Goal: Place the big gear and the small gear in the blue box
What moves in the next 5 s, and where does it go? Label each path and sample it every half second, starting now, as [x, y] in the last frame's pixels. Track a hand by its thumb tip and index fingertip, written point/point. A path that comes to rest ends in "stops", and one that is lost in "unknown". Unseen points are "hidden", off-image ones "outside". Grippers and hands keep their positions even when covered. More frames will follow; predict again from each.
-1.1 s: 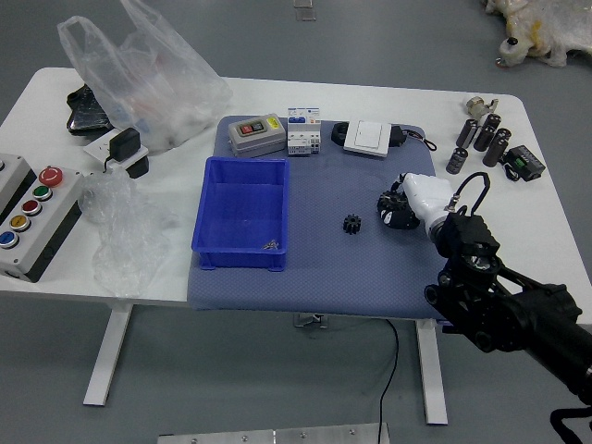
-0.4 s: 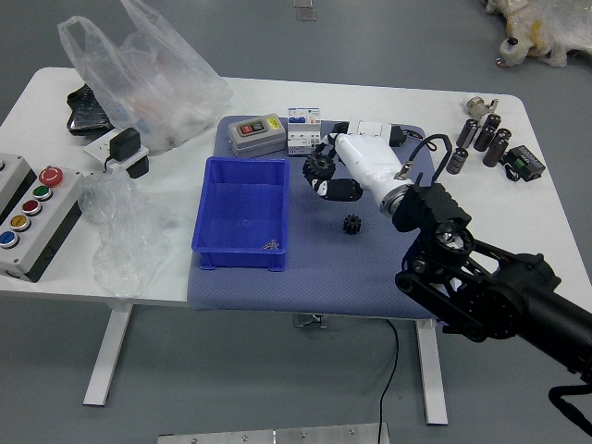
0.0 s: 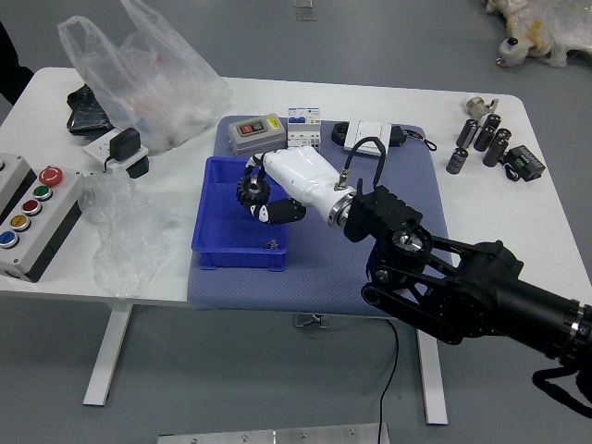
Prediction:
big black gear: [253, 191] [223, 235] [219, 244] stops
small black gear: hidden hidden [352, 224] [352, 224] [352, 224] [352, 226] [336, 202] [285, 194] [255, 222] [262, 227] [262, 227]
white and black robot hand: [254, 211]/[246, 176] [259, 215]/[253, 178] [332, 194]/[327, 150] [358, 232]/[357, 183] [348, 240]/[349, 203] [348, 238]/[348, 219] [332, 214]/[331, 195] [284, 206]/[280, 184] [258, 216]/[252, 187] [268, 179]/[266, 131] [415, 132]/[421, 111]

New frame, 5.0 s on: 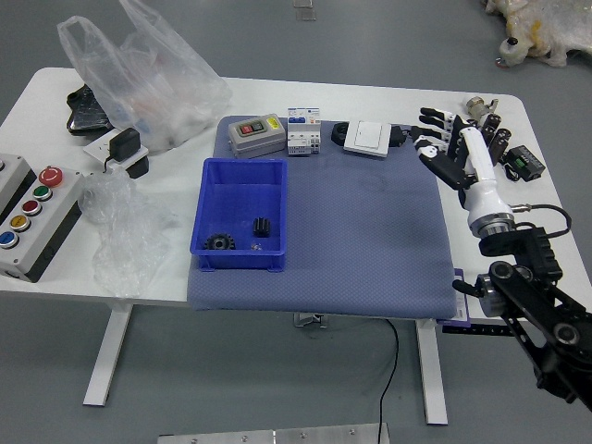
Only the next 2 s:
white and black robot hand: [415, 132]/[421, 111] [546, 154]/[559, 130] [566, 151]/[572, 139] [559, 151]/[565, 139] [567, 148]/[574, 136]

